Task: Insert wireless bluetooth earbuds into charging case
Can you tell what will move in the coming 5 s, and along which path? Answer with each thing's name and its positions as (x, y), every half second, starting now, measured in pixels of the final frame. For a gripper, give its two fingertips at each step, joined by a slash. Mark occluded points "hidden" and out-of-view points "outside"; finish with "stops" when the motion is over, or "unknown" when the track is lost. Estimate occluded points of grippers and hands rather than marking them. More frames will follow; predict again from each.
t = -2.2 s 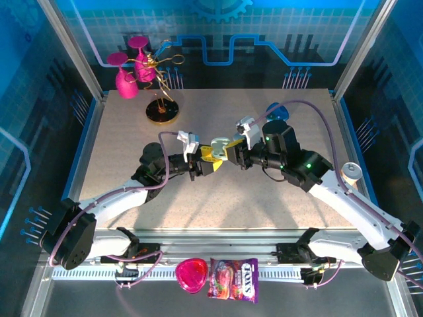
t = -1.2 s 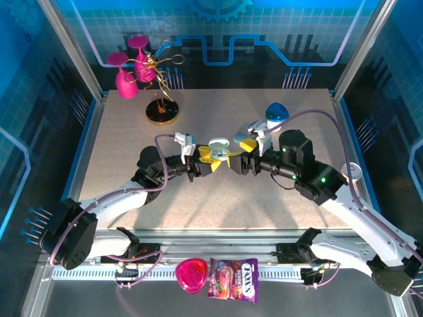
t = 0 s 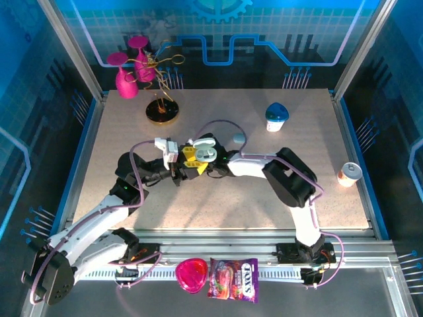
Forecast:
right gripper: (181, 167)/(191, 160) (167, 166)/(175, 158) (166, 168)/(173, 160) (165, 169)/(172, 162) (165, 170)/(171, 164) (166, 169)/(170, 164) (172, 172)/(176, 168) (179, 176)/(184, 172) (186, 181)/(192, 176) (183, 184)/(191, 177) (181, 185)/(189, 177)

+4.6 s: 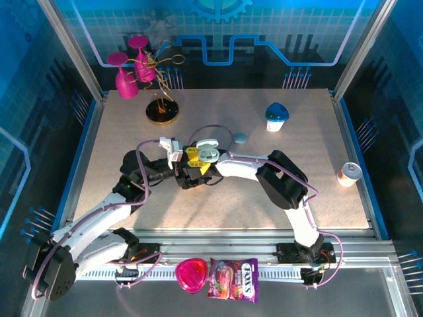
right gripper: (182, 185)/(190, 177) (181, 185)/(189, 178) (179, 186)/(187, 178) (174, 185)/(183, 176) (174, 189)/(183, 180) (176, 193)/(183, 183) (177, 193)/(181, 186) (176, 191)/(179, 188) (186, 188)/(189, 186) (211, 174)/(213, 171) (226, 155)/(228, 152)

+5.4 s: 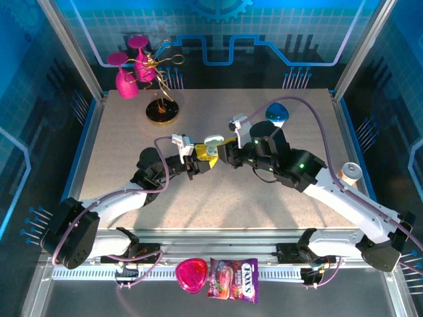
mint green charging case: (214, 147) (213, 146) (212, 144) (211, 143) (210, 143) (210, 143) (209, 142) (210, 147) (210, 155) (211, 159) (211, 159)
left gripper: (214, 145)/(218, 157) (213, 145)/(217, 156) (212, 144)/(216, 155) (210, 143)/(214, 154) (210, 142)/(214, 153) (209, 142)/(213, 153) (208, 142)/(212, 153) (209, 146)/(213, 158) (209, 152)/(213, 165) stops
right gripper: (217, 148)/(219, 145) (203, 147)/(205, 145) (202, 146)/(204, 143) (202, 145)/(204, 142) (202, 145)/(204, 142) (201, 145)/(204, 142) (202, 148)/(210, 139) (209, 146)/(226, 133) (213, 142)/(235, 129) (210, 144)/(232, 132) (216, 152)/(234, 142)

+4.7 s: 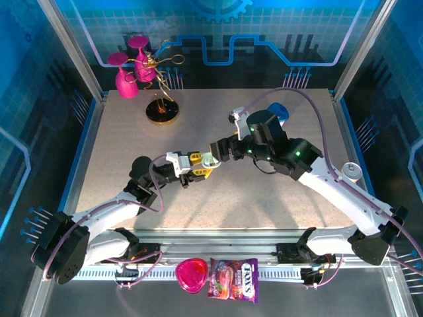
mint green charging case: (211, 160) (211, 158) (211, 155) (212, 153) (221, 152) (242, 154) (261, 156) (262, 159) stops
left gripper: (209, 155)/(213, 169) (207, 152)/(212, 167) (206, 148)/(213, 162) (206, 146)/(214, 164) (207, 148)/(216, 168) (211, 156)/(220, 176) (213, 164)/(225, 184) (214, 163)/(226, 184) (201, 154)/(216, 171) (177, 147)/(195, 159) (151, 147)/(172, 153)
right gripper: (211, 147)/(233, 134) (219, 156)/(235, 147) (212, 154)/(220, 154) (212, 152)/(218, 154) (219, 152)/(225, 155) (239, 153)/(245, 156) (258, 155)/(263, 158) (257, 156)/(267, 161) (264, 152)/(284, 152) (269, 151)/(293, 148) (270, 155)/(293, 152)

